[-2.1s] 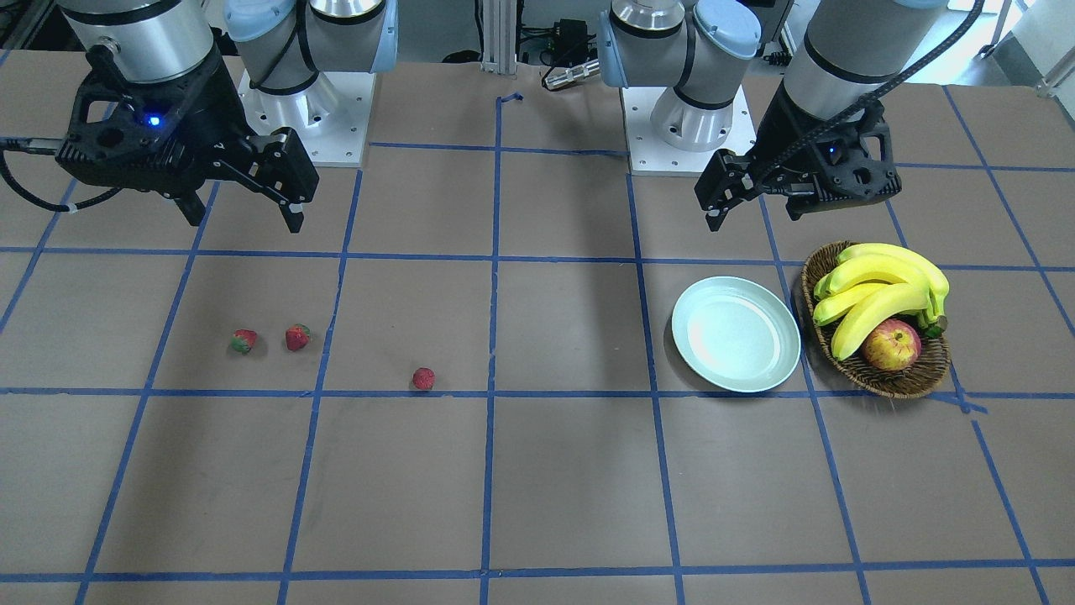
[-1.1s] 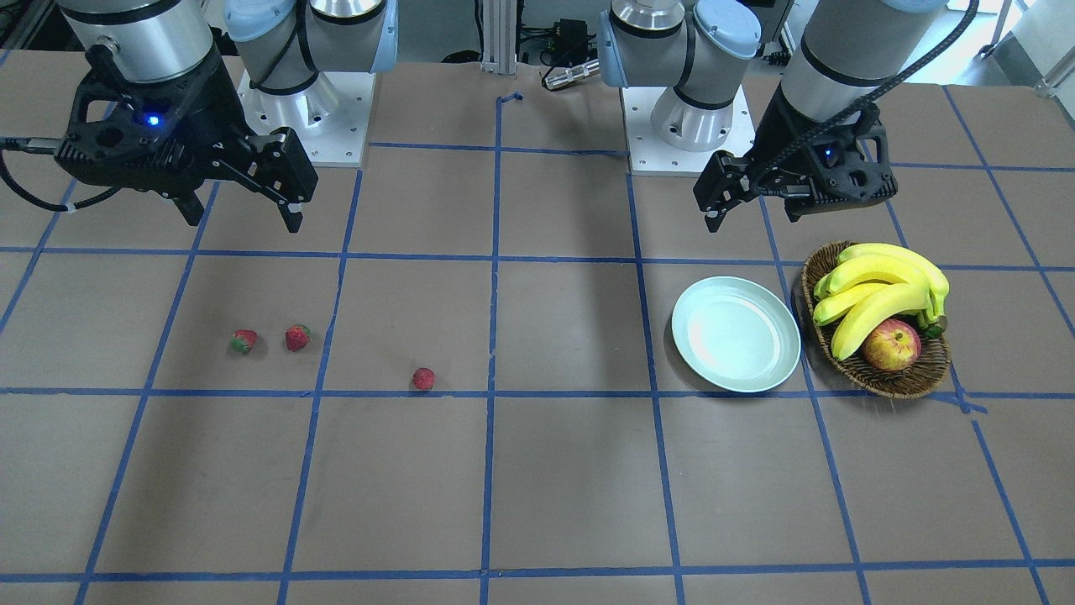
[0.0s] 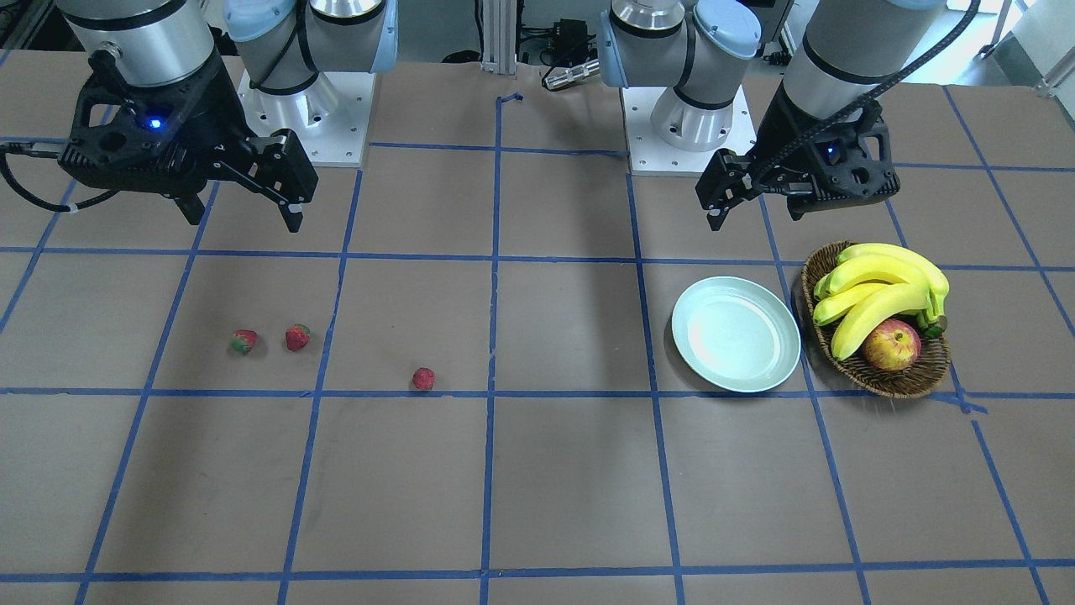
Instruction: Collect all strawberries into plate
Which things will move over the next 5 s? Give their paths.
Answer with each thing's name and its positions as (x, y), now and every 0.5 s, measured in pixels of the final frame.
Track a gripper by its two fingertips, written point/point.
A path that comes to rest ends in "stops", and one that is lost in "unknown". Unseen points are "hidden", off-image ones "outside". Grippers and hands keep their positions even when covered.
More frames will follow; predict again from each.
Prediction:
red strawberry: (423, 380) (423, 380) (423, 380) (424, 380) (426, 380) (428, 380) hidden hidden hidden (558, 328) (558, 328)
robot's right gripper: (294, 225)/(204, 218) (298, 267)/(208, 260) (357, 352)/(275, 344) (426, 376)/(361, 368) (443, 375)/(391, 369) (443, 376)/(415, 373) (455, 374)/(436, 371) (554, 329)/(535, 326) (575, 321)/(551, 318) (552, 332)/(493, 326) (416, 335)/(350, 329)

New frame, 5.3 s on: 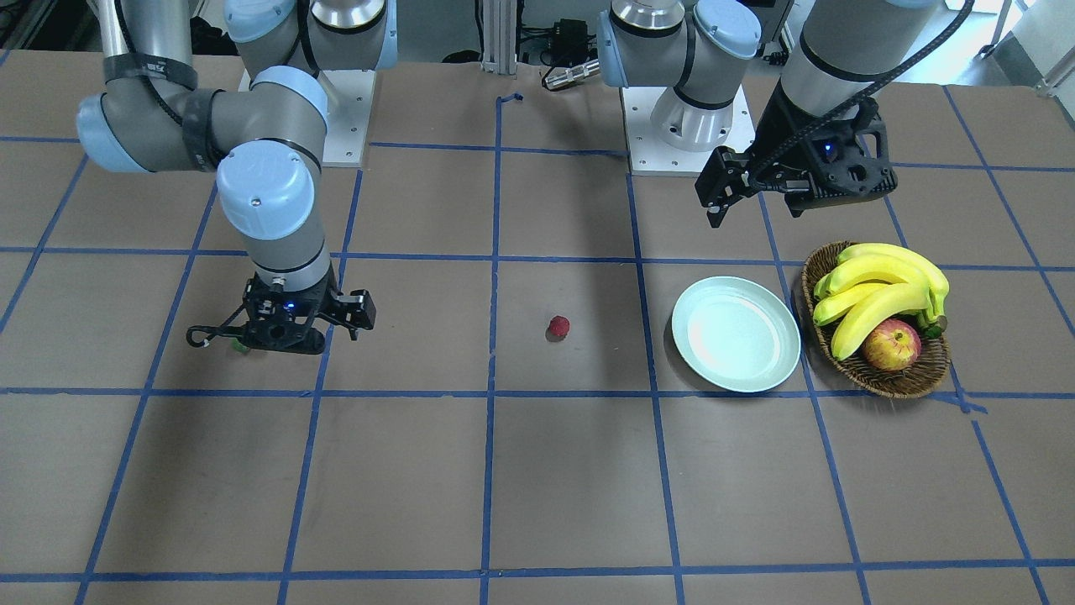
red strawberry: hidden hidden (298, 338) (301, 339) (302, 340) (302, 341) (364, 353) (427, 365) (494, 367) (533, 367) (531, 365)
robot's right gripper: (354, 333)/(289, 327) (319, 325)/(261, 319) (315, 325)/(274, 321) (326, 335)/(288, 332) (321, 340)/(285, 338) (314, 341)/(294, 339) (326, 349)/(305, 346) (446, 367)/(427, 363) (540, 372)/(521, 367) (554, 362)/(518, 354) (504, 358)/(443, 346)

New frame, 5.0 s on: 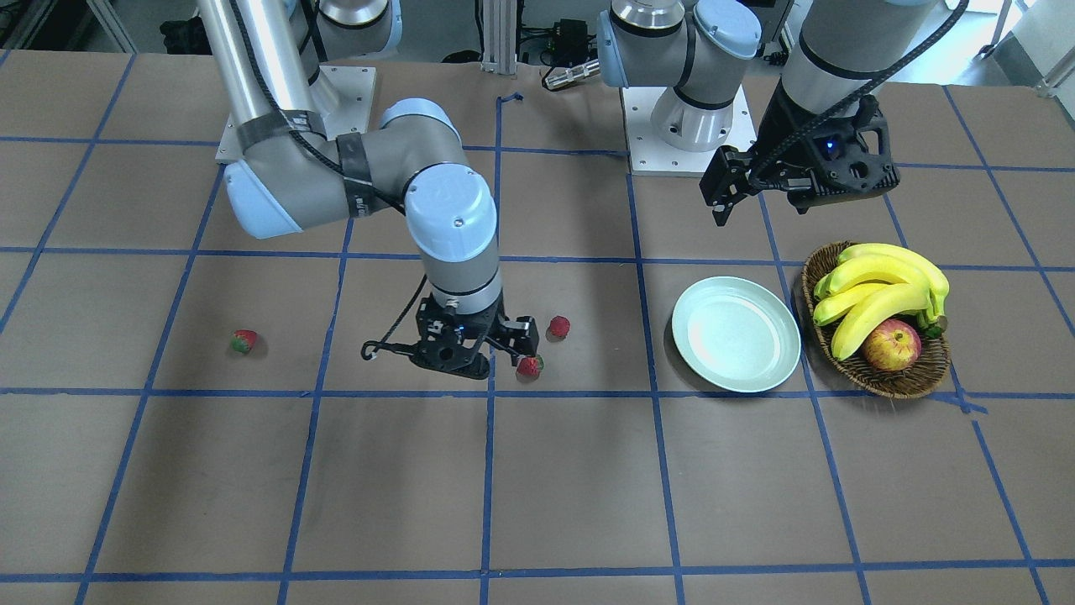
red strawberry with green top: (245, 341) (245, 341) (247, 343) (250, 348) (254, 353) (284, 356) (374, 353) (468, 337) (539, 327) (540, 336) (541, 339)
robot's right gripper: (508, 357)/(447, 345) (345, 356)/(281, 341) (261, 348)/(209, 340) (262, 334)/(225, 329) (249, 338)/(230, 336) (305, 351)/(286, 348) (462, 340)/(444, 336) (536, 326)/(518, 323) (545, 320)/(528, 318) (541, 314)/(484, 310) (452, 298)/(381, 291)

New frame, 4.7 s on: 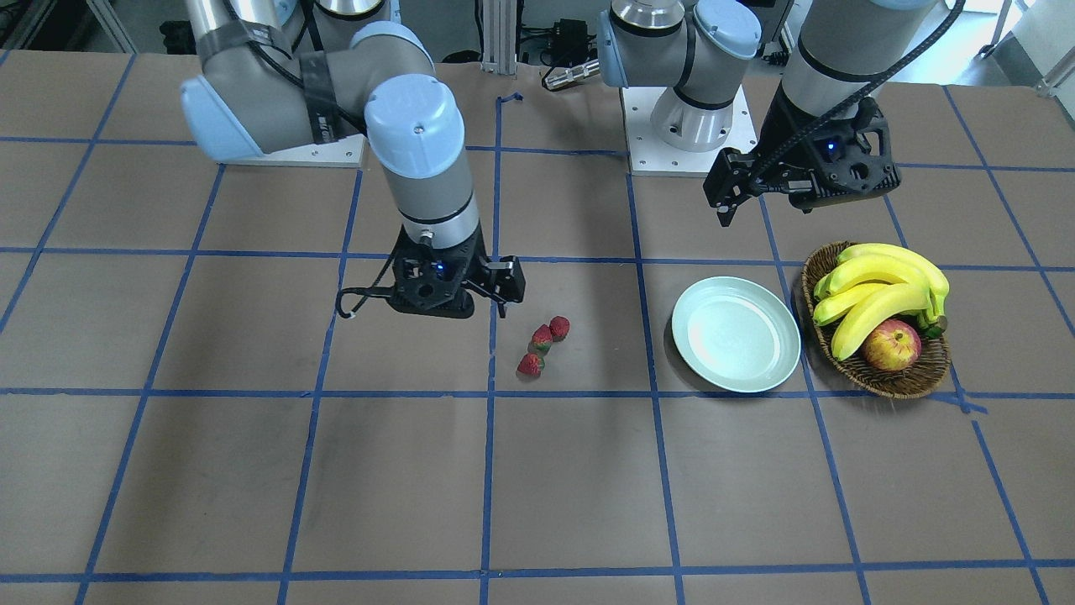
robot's left gripper: (795, 207)/(722, 220) (785, 222)/(716, 235) (739, 244)/(673, 254) (676, 277)/(611, 280) (631, 297)/(569, 297) (603, 340)/(543, 326) (576, 351)/(520, 334) (569, 347)/(516, 330) (564, 341)/(522, 328) (563, 342)/(522, 329) (552, 342)/(529, 335)
robot's right gripper: (501, 310)/(437, 304) (425, 284)/(348, 275) (357, 259)/(274, 247) (313, 238)/(234, 229) (294, 234)/(208, 224) (290, 216)/(202, 206) stops

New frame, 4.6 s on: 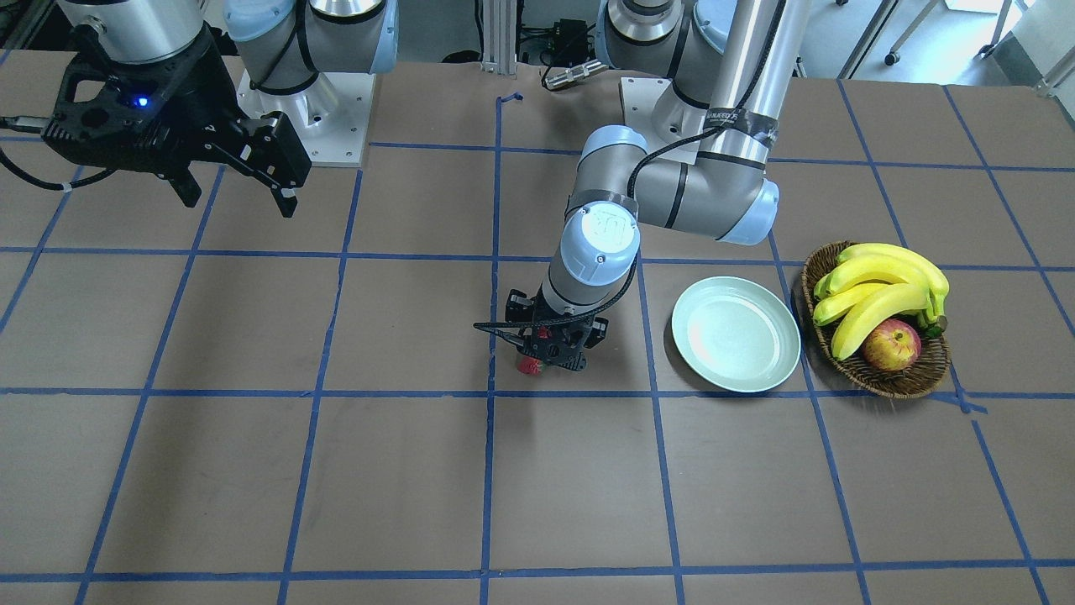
red strawberry with green top: (543, 336) hidden hidden hidden hidden (759, 339) hidden hidden hidden (747, 318) (746, 318)
robot's left gripper: (563, 341)/(522, 329) (549, 342)/(529, 337) (542, 359)/(521, 353) (652, 392)/(630, 389) (778, 359)/(757, 361) (759, 330)/(740, 332) (759, 325)/(740, 327) (764, 322)/(745, 324) (775, 323)/(740, 328) (798, 333)/(740, 343) (748, 352)/(682, 356)

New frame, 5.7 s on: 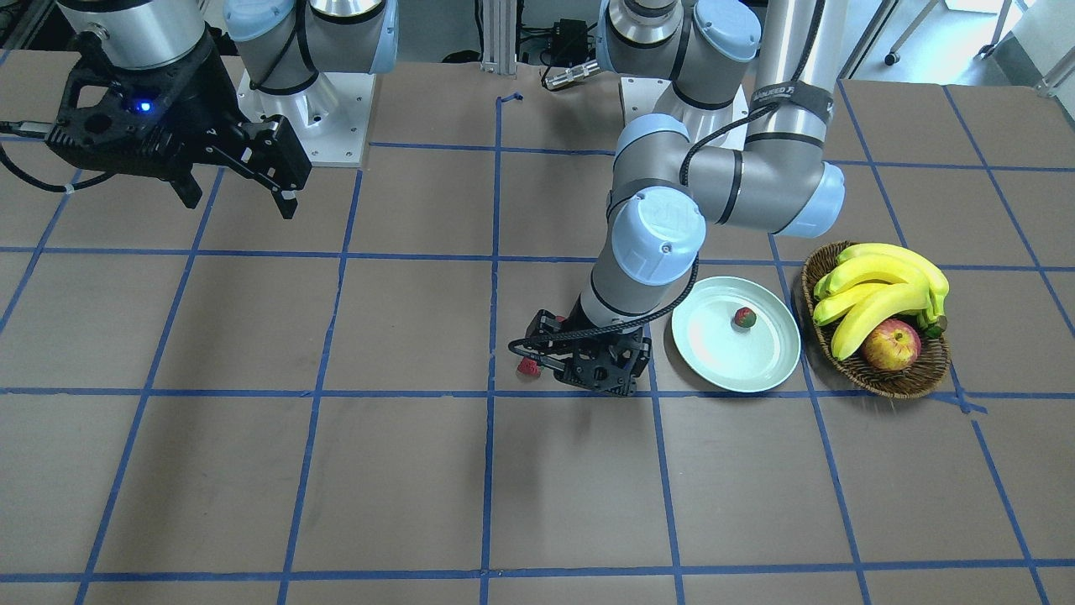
robot's left gripper: (606, 374)/(546, 359) (567, 385)/(510, 366) (547, 379)/(502, 362) (525, 370)/(525, 370) (525, 372)/(523, 371) (551, 374)/(503, 362) (559, 364)/(504, 352) (546, 362)/(512, 355) (536, 369)/(516, 364) (610, 395)/(588, 391) (737, 390)/(714, 386)

